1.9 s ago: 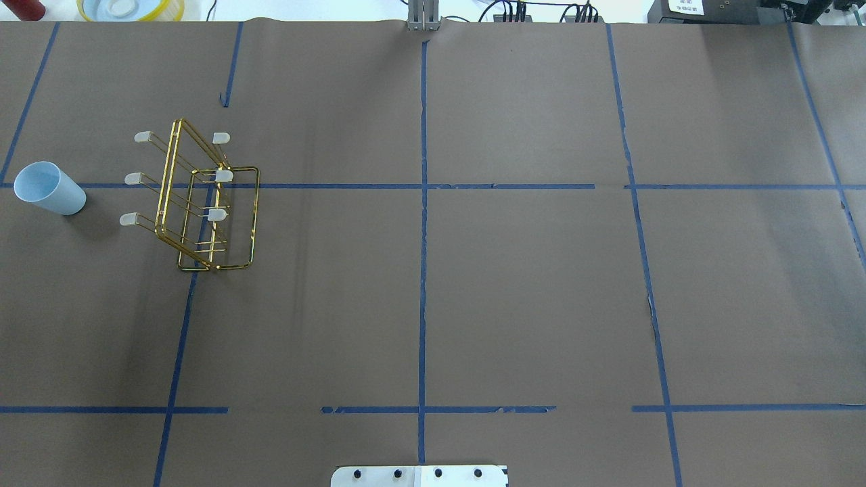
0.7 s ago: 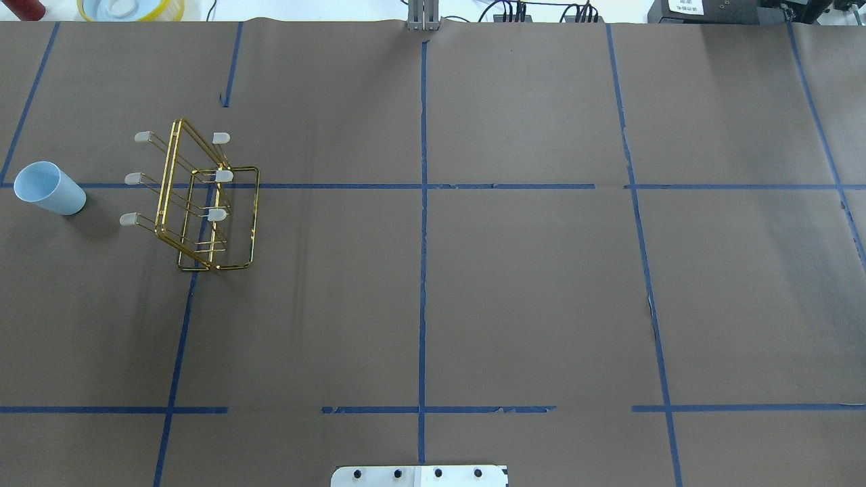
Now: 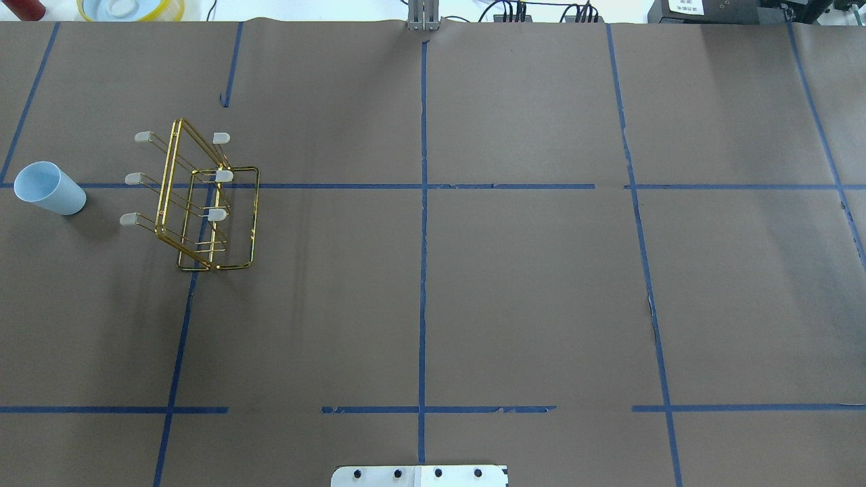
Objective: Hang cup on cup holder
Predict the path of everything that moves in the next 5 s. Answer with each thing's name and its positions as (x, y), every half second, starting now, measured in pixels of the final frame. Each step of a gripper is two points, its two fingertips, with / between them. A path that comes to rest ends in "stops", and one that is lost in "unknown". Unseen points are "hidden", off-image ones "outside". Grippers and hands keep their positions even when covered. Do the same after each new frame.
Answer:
robot's left gripper: outside outside/(17, 180) outside/(51, 203) (11, 219)/(63, 199) (10, 199)/(61, 178) (15, 191)/(66, 171) (29, 197)/(80, 178) (29, 209)/(81, 191) (22, 212)/(74, 195) (24, 208)/(76, 191) (19, 200)/(72, 184)

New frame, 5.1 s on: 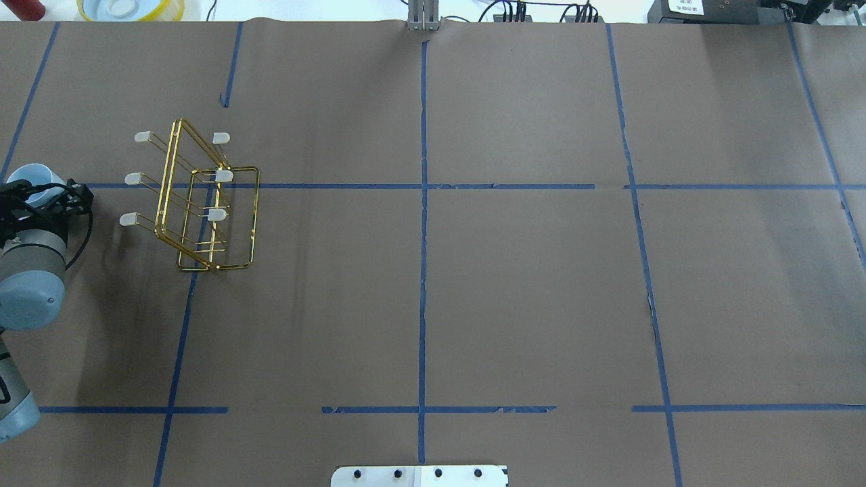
light blue cup: (41, 191) hidden hidden hidden hidden hidden hidden hidden hidden (26, 179) (52, 195)
robot's left gripper: (19, 200)/(72, 183) (21, 189)/(59, 176) outside/(17, 125) outside outside outside outside outside (11, 158)/outside (51, 170)/outside (88, 188)/(37, 171)

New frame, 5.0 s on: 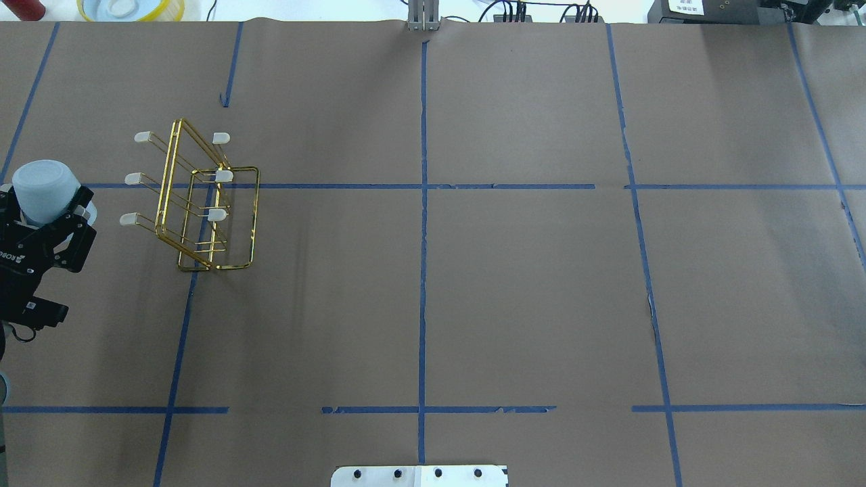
light blue cup: (51, 195) (67, 191) (87, 191) (105, 194) (108, 198) (115, 203) (145, 221) (145, 226) stops
robot's left gripper: (88, 188)/(37, 170) (100, 182)/(50, 170) (123, 182)/(75, 171) (138, 187)/(91, 176) (142, 191)/(95, 180) (148, 196)/(103, 185) (155, 202)/(93, 186) (147, 194)/(82, 175) (127, 181)/(53, 148) (91, 164)/(20, 112) (44, 138)/(3, 80)

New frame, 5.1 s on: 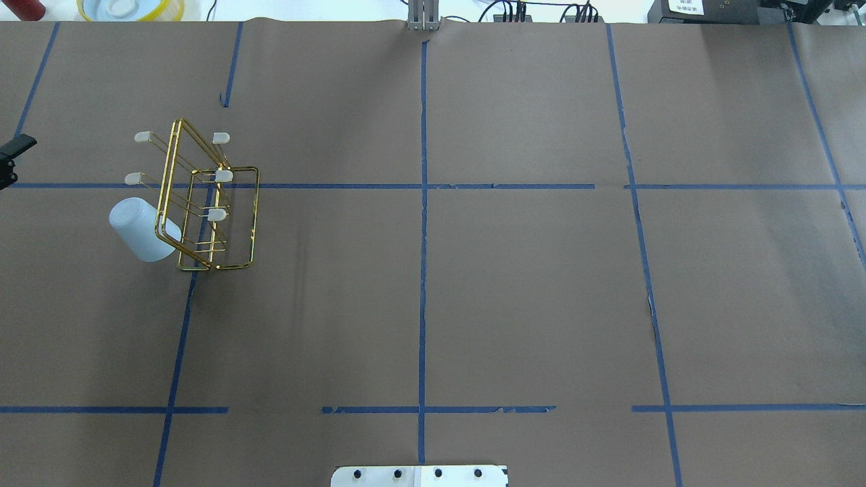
robot's left gripper: (30, 133)/outside outside outside outside outside outside outside outside outside stops

